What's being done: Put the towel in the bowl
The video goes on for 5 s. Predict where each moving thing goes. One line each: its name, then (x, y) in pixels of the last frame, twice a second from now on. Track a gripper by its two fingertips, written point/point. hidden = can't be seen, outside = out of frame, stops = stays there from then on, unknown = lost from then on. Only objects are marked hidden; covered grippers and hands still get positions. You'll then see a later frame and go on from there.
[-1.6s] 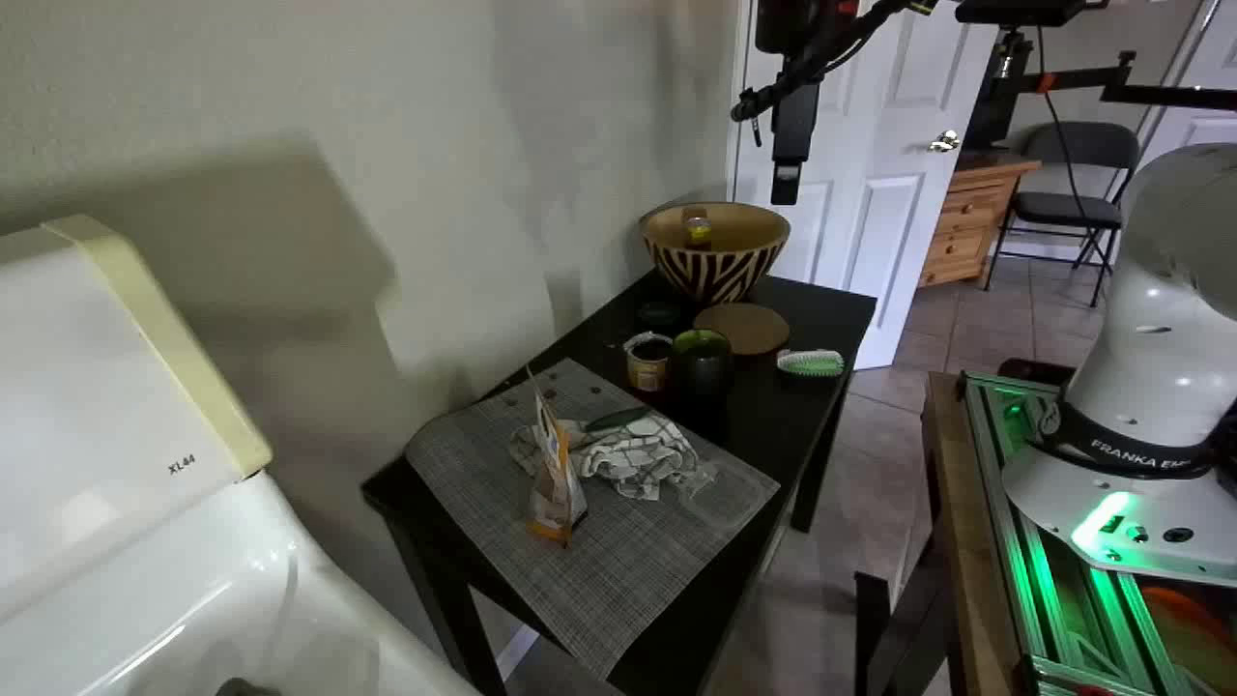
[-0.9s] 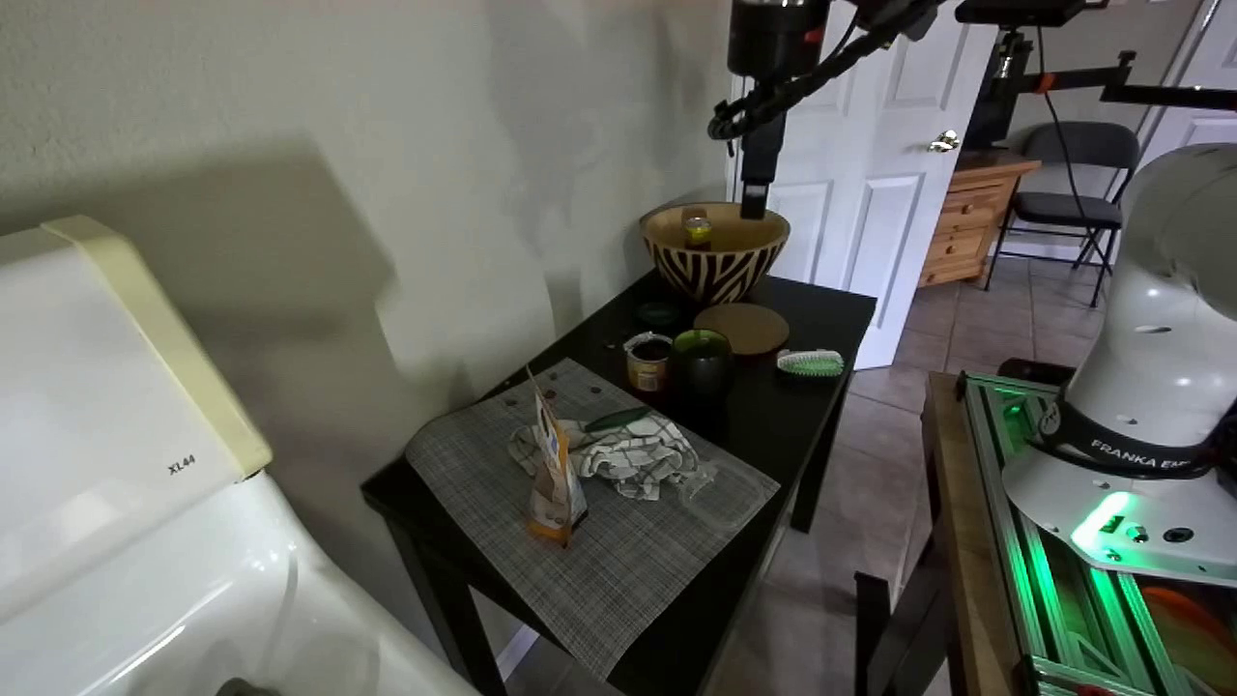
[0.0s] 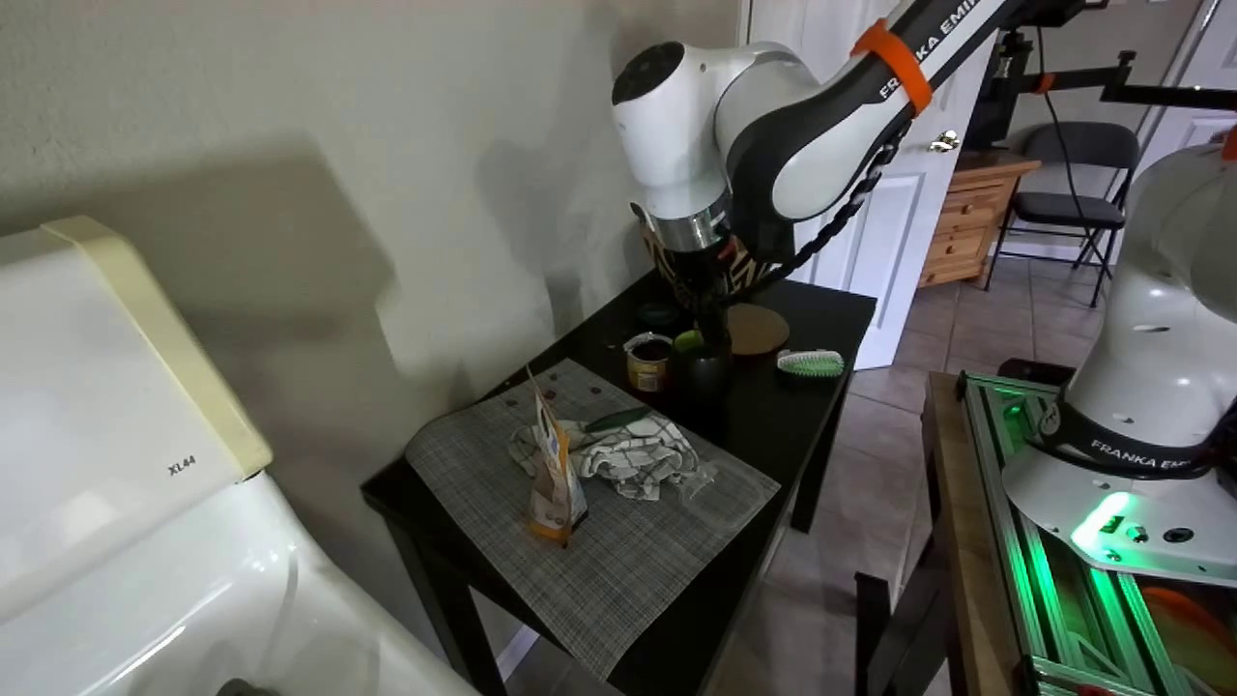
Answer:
gripper: (725, 290)/(723, 340) (713, 294)/(711, 344) (652, 347)/(668, 396) (632, 361)/(658, 405) (626, 365)/(652, 409) (621, 375)/(642, 413) (620, 397)/(642, 433) (619, 394)/(641, 429) (612, 392)/(642, 435) (613, 397)/(634, 429) (621, 409)/(625, 416)

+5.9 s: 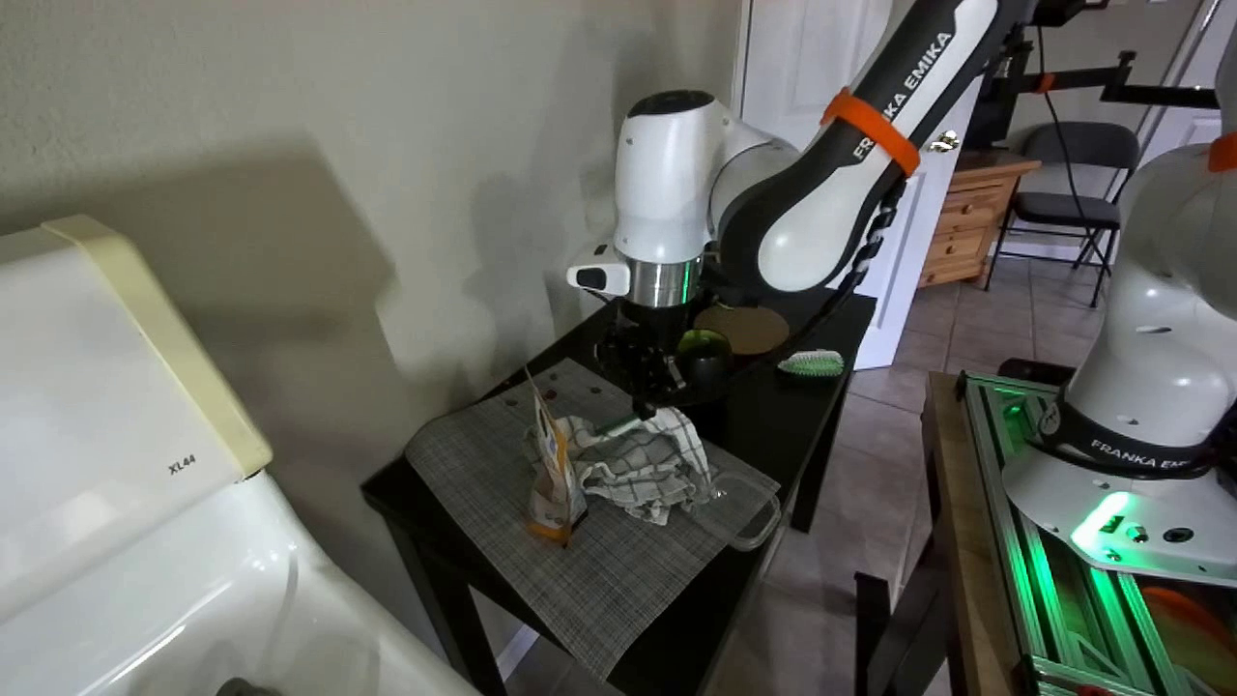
white checkered towel: (622, 462) (616, 436) (606, 402) (586, 371) (569, 364) (560, 370) (555, 354) (550, 298) (588, 220) (652, 167) (630, 174)
green plastic utensil: (630, 400) (606, 349) (588, 286) (568, 236) (549, 231) (535, 247) (521, 214) (521, 149) (575, 49) (638, 8) (640, 8)
gripper: (640, 410)/(645, 415) (633, 355)/(637, 361) (606, 279)/(607, 285) (584, 227)/(584, 234) (568, 221)/(568, 228) (557, 248)/(558, 255) (545, 228)/(547, 235) (547, 144)/(548, 151) (588, 21)/(587, 28) outside outside

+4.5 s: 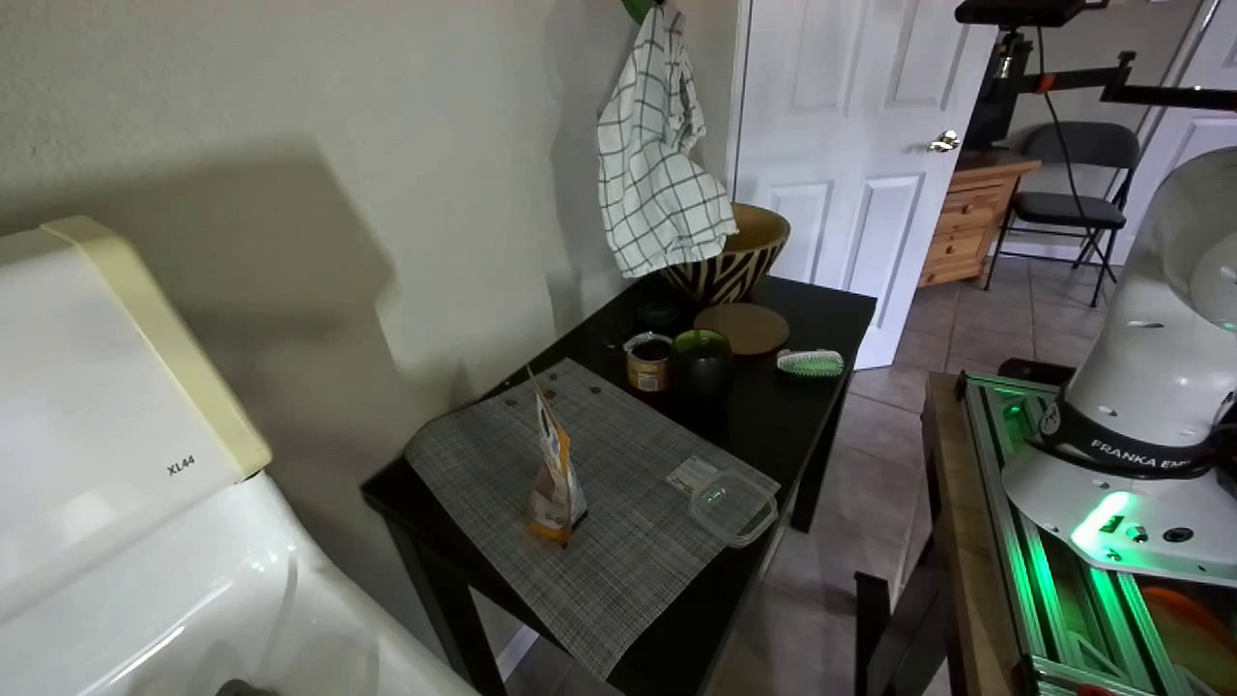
white checkered towel: (657, 164) (634, 171) (684, 131) (688, 140) (689, 162) (693, 177) (705, 194) (712, 205) (714, 213) (715, 220) (711, 224)
green plastic utensil: (642, 8) (640, 8) hidden hidden (703, 34) (714, 69) (723, 113) (723, 144) (721, 164) (719, 184) hidden
gripper: outside outside outside outside/(699, 1) (713, 32)/(709, 36) (719, 66)/(716, 71) (728, 96)/(727, 103) (735, 153)/(735, 158) (740, 177)/(741, 181) (728, 175)/(729, 180) (738, 198)/(739, 202)

